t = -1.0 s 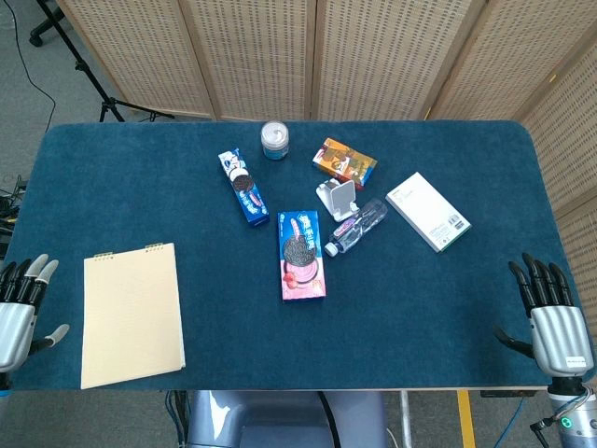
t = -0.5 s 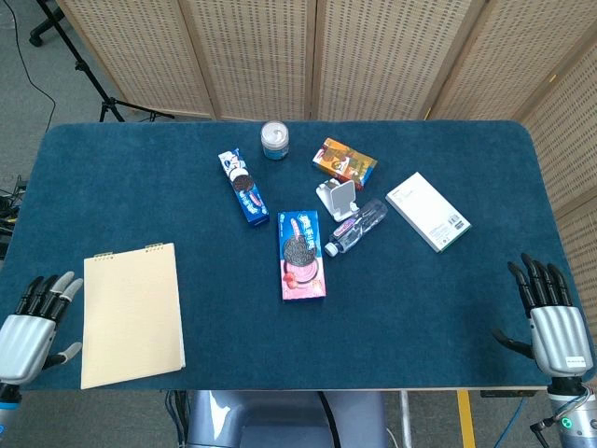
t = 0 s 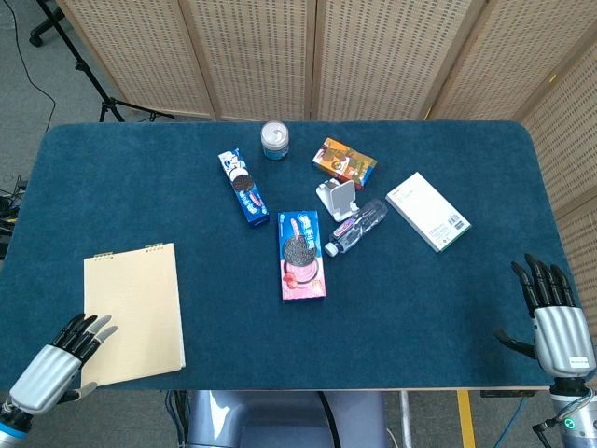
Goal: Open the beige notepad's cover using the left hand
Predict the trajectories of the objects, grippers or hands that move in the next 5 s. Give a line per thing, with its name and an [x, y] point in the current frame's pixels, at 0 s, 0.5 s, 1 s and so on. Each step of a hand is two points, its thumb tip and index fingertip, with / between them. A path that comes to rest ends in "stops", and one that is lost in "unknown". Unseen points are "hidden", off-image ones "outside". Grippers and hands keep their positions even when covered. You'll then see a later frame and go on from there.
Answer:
beige notepad: [132, 315] [132, 315] [132, 314] [133, 311] [134, 307] [134, 308] [135, 313] [134, 335] [133, 354] [133, 356] [125, 343]
left robot hand: [94, 385]/[116, 328] [95, 392]/[118, 341] [95, 389]/[116, 345] [93, 383]/[111, 351] [93, 377]/[107, 358] [94, 377]/[104, 366] [96, 386]/[108, 374] [98, 411]/[111, 398] [101, 428]/[116, 413] [94, 357]/[103, 347] [68, 273]/[70, 262]

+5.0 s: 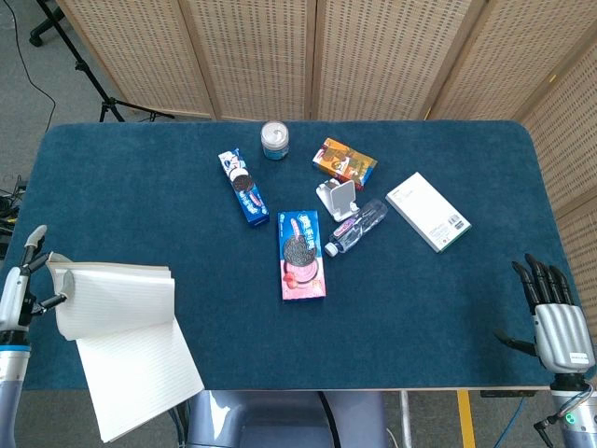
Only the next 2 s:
beige notepad: [125, 343] [118, 324] [113, 308] [124, 309] [124, 308]
left robot hand: [68, 273]/[70, 262] [44, 231]/[51, 219] [25, 203]/[32, 193] [48, 214]/[23, 187] [53, 219]/[17, 190]

